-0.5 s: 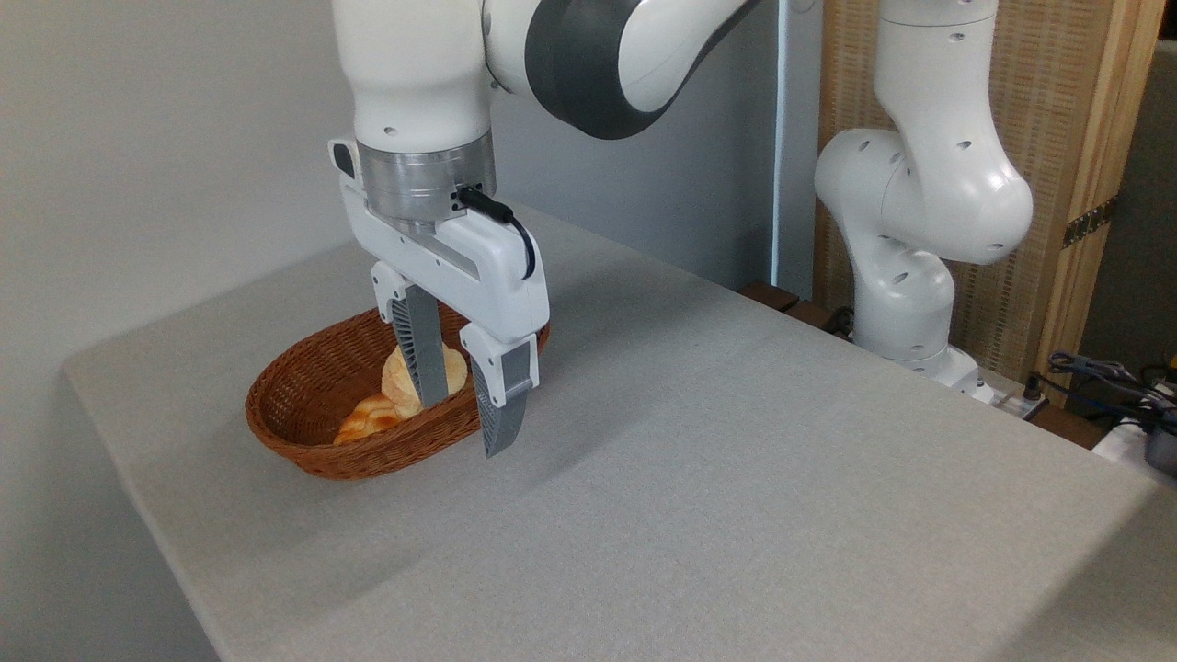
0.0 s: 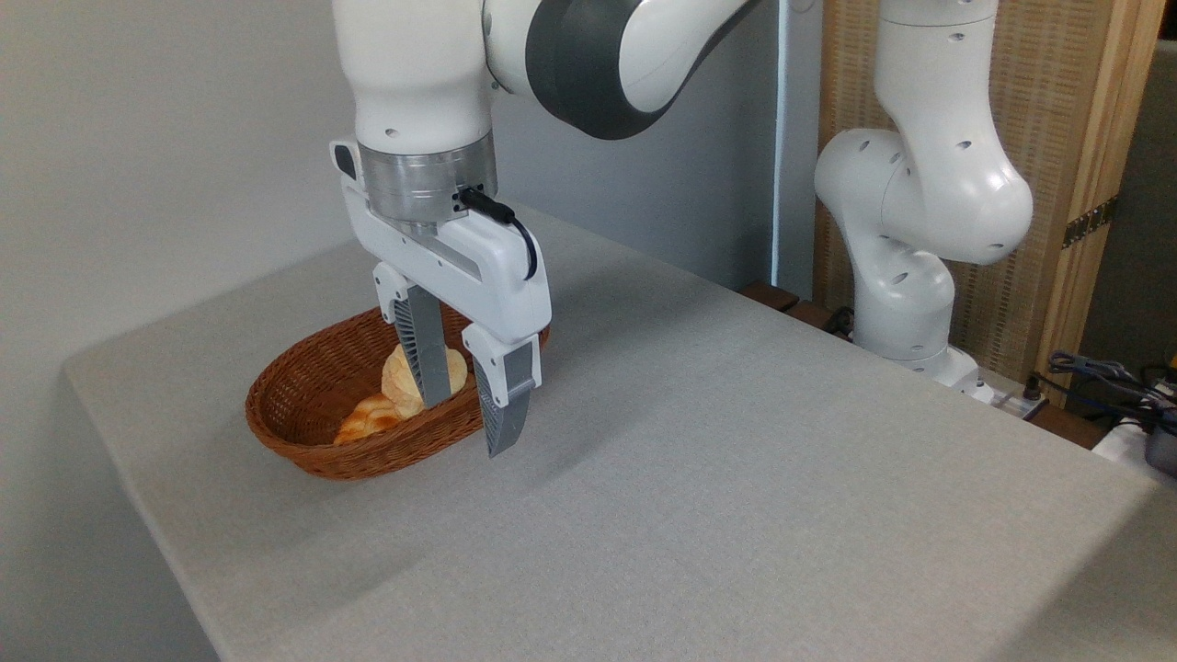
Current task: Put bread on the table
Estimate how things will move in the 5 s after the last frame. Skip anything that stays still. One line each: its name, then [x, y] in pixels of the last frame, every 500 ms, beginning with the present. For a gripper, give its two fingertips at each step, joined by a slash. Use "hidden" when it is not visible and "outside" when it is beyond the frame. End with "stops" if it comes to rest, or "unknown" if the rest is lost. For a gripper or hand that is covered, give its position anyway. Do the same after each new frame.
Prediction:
robot gripper: [438, 406]/[493, 456] [440, 405]/[495, 454] [441, 403]/[497, 452] [449, 399]/[504, 449] [417, 383]/[484, 417] [389, 380]/[472, 395] [374, 383]/[465, 389] [370, 380]/[460, 386] [377, 374]/[463, 381] stops

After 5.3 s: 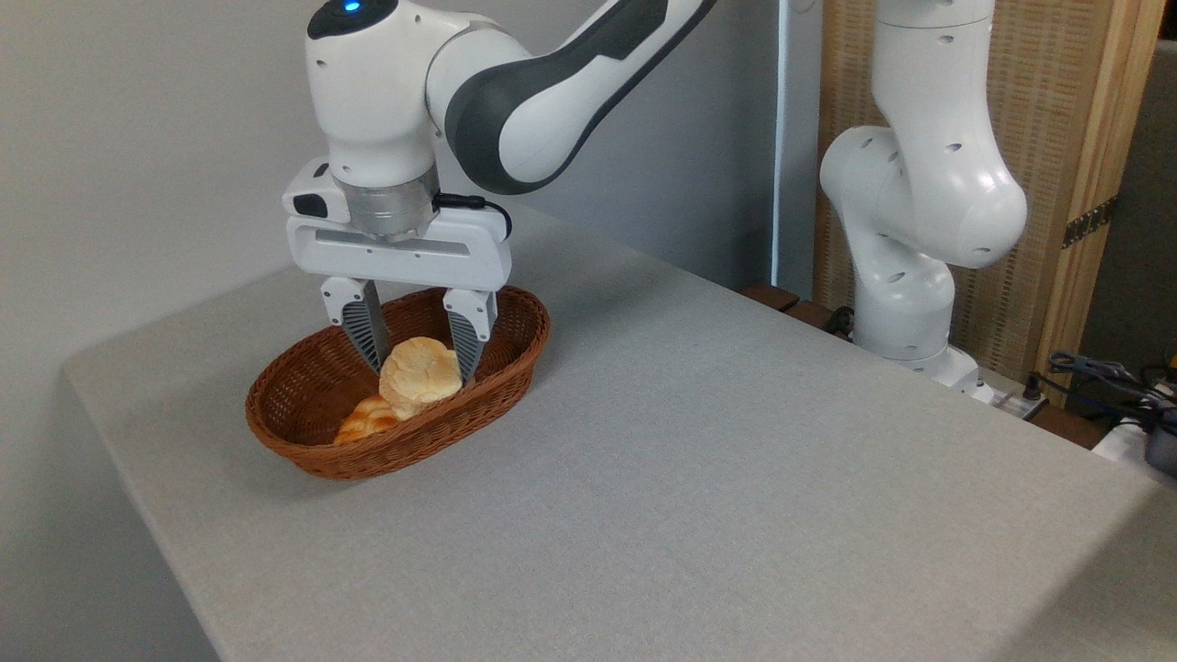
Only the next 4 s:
round pale bread roll: [421, 377] [419, 377] [408, 357] [435, 379] [479, 428] [495, 453] [496, 463] stops
robot gripper: [383, 375]/[467, 384] [388, 371]/[452, 381] [376, 346]/[443, 360] [401, 364]/[470, 382] [444, 411]/[514, 432] [457, 433]/[530, 455] [452, 438]/[531, 458] [441, 433]/[520, 458] [405, 393]/[465, 438]

